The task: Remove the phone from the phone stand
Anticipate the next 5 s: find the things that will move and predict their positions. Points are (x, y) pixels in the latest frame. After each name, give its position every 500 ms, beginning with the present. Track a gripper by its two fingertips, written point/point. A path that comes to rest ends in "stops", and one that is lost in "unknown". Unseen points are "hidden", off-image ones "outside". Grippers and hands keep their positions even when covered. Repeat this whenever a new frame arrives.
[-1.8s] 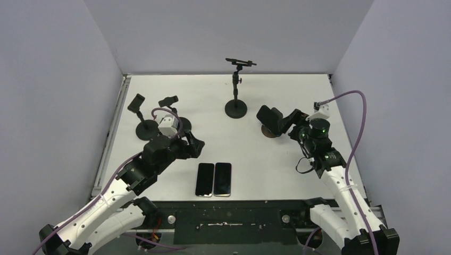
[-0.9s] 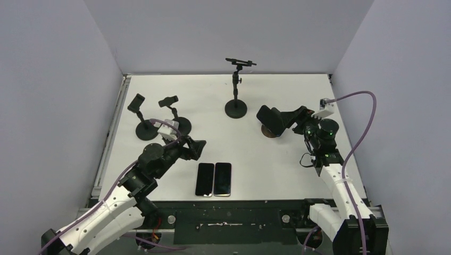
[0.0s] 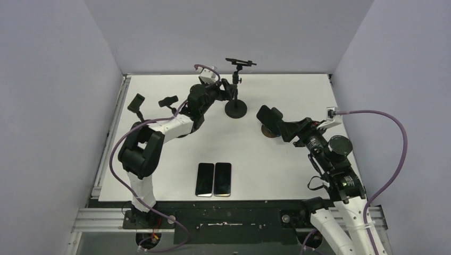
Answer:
tall black phone stand with clamp: (237, 93) (237, 93) (237, 93) (236, 95) (232, 96) (231, 121) (243, 158) (252, 170) (248, 171) stops
black smartphone: (241, 62) (241, 62) (242, 62) (240, 63) (239, 59) (249, 86) (270, 131) (283, 146) (278, 151) (275, 159) (274, 161)
robot's left gripper: (224, 81)/(237, 84) (232, 71)/(244, 76) (240, 72)/(245, 74) (240, 71)/(245, 73) (236, 64)/(240, 67) (237, 89)/(237, 95) (266, 140)/(264, 145) (276, 151)/(275, 155) (271, 154)/(270, 159) (268, 161)/(265, 167) (268, 162)/(265, 167)
robot's right gripper: (278, 122)/(289, 124) (279, 126)/(290, 127) (279, 128)/(291, 129) (282, 127)/(295, 128) (285, 126)/(300, 123) (283, 142)/(295, 127) (282, 156)/(292, 139) (288, 157)/(299, 141) (280, 152)/(291, 139) (271, 147)/(278, 133) (267, 149)/(274, 135)

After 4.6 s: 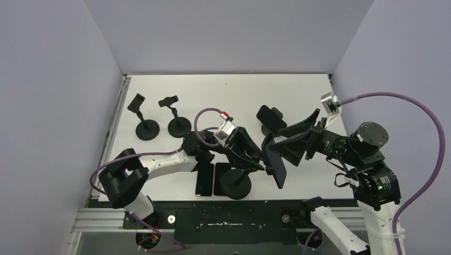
tall black phone stand with clamp: (247, 175) (247, 175) (250, 175) (250, 175) (268, 174) (266, 161) (269, 164) (270, 163) (269, 160) (266, 152) (268, 154)
black smartphone: (274, 161) (274, 161) (278, 163) (279, 163) (284, 155) (283, 143) (280, 144) stops
robot's left gripper: (268, 162)/(265, 167) (268, 162)/(265, 167) (273, 163)/(269, 168) (273, 163)/(270, 168) (274, 143)/(265, 164) (244, 127)/(246, 148) (258, 138)/(264, 154) (271, 139)/(280, 149) (278, 145)/(278, 146) (273, 146)/(274, 148) (271, 147)/(271, 148)
robot's right gripper: (269, 145)/(277, 132) (268, 151)/(273, 136) (267, 160)/(272, 142) (268, 159)/(271, 146) (269, 148)/(277, 138) (272, 135)/(283, 128) (270, 136)/(282, 131) (271, 136)/(283, 131) (272, 135)/(285, 131) (272, 137)/(284, 134) (271, 139)/(282, 135)

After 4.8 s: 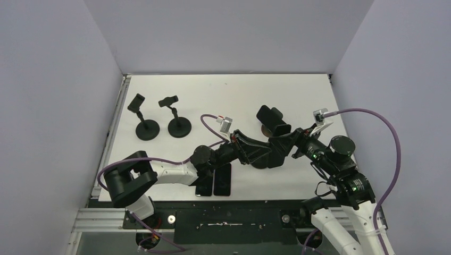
tall black phone stand with clamp: (266, 152) (272, 157) (274, 157) (275, 154) stops
black smartphone: (278, 147) (280, 142) (279, 140) (274, 134) (267, 127) (265, 126) (253, 145) (246, 161) (247, 170) (249, 174) (249, 175)
robot's left gripper: (271, 146)/(271, 148) (270, 146)/(270, 147) (269, 145)/(270, 150) (246, 137)/(250, 149) (252, 135)/(263, 150) (262, 141)/(263, 141) (248, 158)/(248, 158) (245, 174)/(246, 175) (247, 183)/(247, 183) (246, 186)/(252, 185) (241, 178)/(250, 178)
robot's right gripper: (271, 138)/(282, 135) (270, 138)/(279, 134) (270, 132)/(279, 126) (267, 126)/(275, 121) (259, 119)/(267, 116) (258, 119)/(266, 117) (265, 126)/(278, 120) (284, 138)/(299, 131) (288, 141)/(303, 136) (287, 143)/(302, 139) (288, 145)/(303, 141)

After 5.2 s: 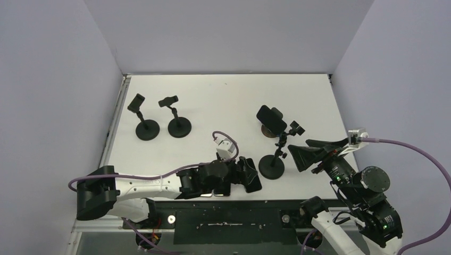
tall black phone stand with clamp: (278, 153) (278, 153) (279, 154) (279, 151) (246, 102) (223, 99) (221, 103) stops
robot's left gripper: (243, 168)/(257, 172) (270, 133)/(284, 147) (287, 141)/(292, 148) (285, 137)/(288, 140) (241, 83)/(245, 85) (222, 84)/(226, 85) (219, 87)/(226, 90) (201, 85)/(220, 92) (176, 106)/(196, 111) (177, 124)/(196, 131) (181, 125)/(199, 134)
robot's right gripper: (289, 145)/(305, 140) (293, 144)/(309, 138) (294, 144)/(311, 137) (298, 144)/(315, 138) (294, 137)/(310, 132) (276, 126)/(293, 124) (269, 126)/(286, 128) (275, 121)/(292, 126) (278, 123)/(291, 128) (278, 123)/(287, 126) (276, 124)/(280, 125)

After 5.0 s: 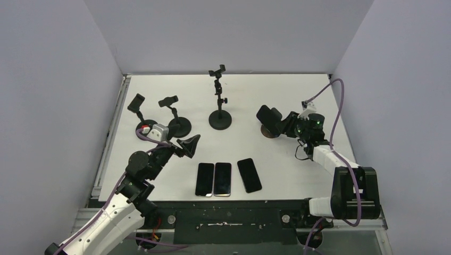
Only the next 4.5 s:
black smartphone: (271, 120) (274, 121) (277, 118) (270, 150) (271, 158) (268, 160) (262, 164) (256, 167) (258, 169) (260, 170)
robot's right gripper: (276, 124)/(280, 125) (279, 125)/(280, 125) (283, 124)/(285, 124) (276, 155)/(277, 155) (277, 163)/(278, 164) (272, 167)/(273, 168) (262, 176)/(263, 176) (258, 181)/(259, 181) (261, 183)/(266, 185) (264, 173)/(276, 179)

